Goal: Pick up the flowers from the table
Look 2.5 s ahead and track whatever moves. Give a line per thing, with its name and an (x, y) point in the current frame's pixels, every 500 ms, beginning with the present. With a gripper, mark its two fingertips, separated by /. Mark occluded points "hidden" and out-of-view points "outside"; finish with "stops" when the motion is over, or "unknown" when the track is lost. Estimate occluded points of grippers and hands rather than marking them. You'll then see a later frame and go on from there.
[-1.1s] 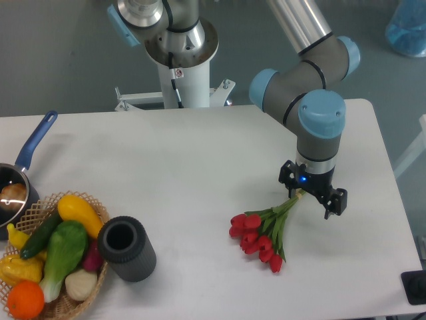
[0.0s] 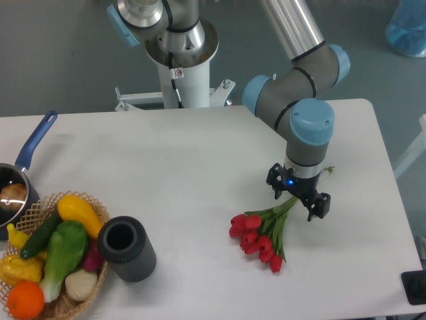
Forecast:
bunch of red tulips: (269, 227) (267, 226) (265, 226) (277, 233) (294, 243) (305, 249)
black robot gripper: (277, 199)/(310, 221) (273, 205)/(294, 219) (269, 212)/(279, 218) (282, 217)/(291, 221) (301, 221)/(310, 224) (313, 224)/(324, 227)

